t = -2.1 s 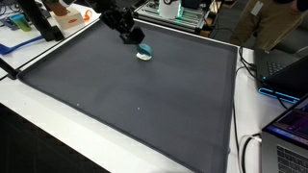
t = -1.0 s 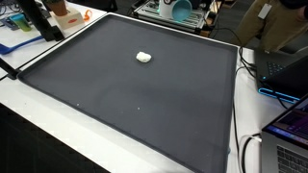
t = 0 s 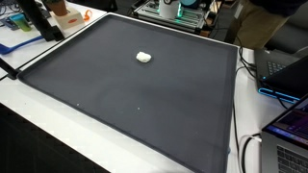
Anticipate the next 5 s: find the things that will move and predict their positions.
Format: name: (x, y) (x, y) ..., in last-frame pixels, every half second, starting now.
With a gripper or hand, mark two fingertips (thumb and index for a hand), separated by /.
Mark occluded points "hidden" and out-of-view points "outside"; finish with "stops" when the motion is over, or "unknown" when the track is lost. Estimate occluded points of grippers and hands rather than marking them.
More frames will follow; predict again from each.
grey handheld controller: hidden (208, 7) (272, 27) (291, 33) (295, 31) (287, 25) (282, 26) (277, 25) stops
person's hand: outside (211, 4)/(208, 13) (277, 20)/(279, 27) (298, 27)/(301, 34) (302, 25)/(304, 32) (292, 19)/(292, 27) (288, 19)/(286, 28) (284, 19)/(281, 29) stops
gripper: outside outside outside outside (141, 1)/(163, 2) (133, 23)/(153, 26) (132, 39)/(151, 43) (134, 38)/(153, 42) (136, 41)/(156, 45) (139, 49)/(159, 52) (139, 52)/(157, 55)

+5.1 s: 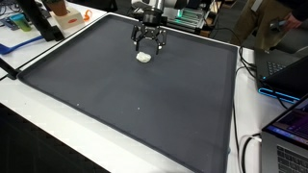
grey handheld controller: (278, 25) (278, 25) (278, 26) (279, 26) (280, 26) (281, 27) (282, 28) (285, 29) (288, 30) (290, 30) (291, 31)
person's hand: (285, 19)/(282, 29) (285, 19)/(282, 29) (286, 19)/(283, 30) (286, 20)/(283, 30) (287, 20)/(284, 31) (288, 21)/(286, 31) (289, 21)/(287, 31) (292, 21)/(291, 30) (295, 21)/(296, 30) (297, 22)/(298, 30) (298, 23)/(299, 31)
gripper: (139, 52)/(157, 55) (140, 50)/(159, 53) (141, 49)/(160, 52) (145, 42)/(164, 46) (143, 41)/(162, 45) (138, 36)/(157, 42) (140, 35)/(160, 41) (139, 34)/(159, 40) (135, 36)/(155, 43) (133, 40)/(153, 47) (127, 38)/(147, 47)

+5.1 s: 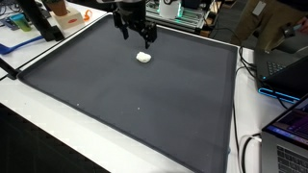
gripper: (127, 39)/(146, 47) (127, 41)/(146, 50) (126, 45)/(145, 53) (124, 40)/(141, 50) (122, 46)/(137, 56) (125, 49)/(139, 59) (125, 49)/(139, 59) (126, 50)/(139, 60) (127, 52)/(141, 62) (132, 53)/(149, 63) (133, 53)/(152, 61)

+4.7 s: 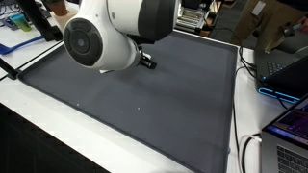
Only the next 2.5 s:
gripper: (132, 53)/(150, 63) (133, 53)/(153, 58) (134, 54)/(154, 57) (142, 59)/(162, 57) (150, 60)/(166, 54) (155, 53)/(169, 46)

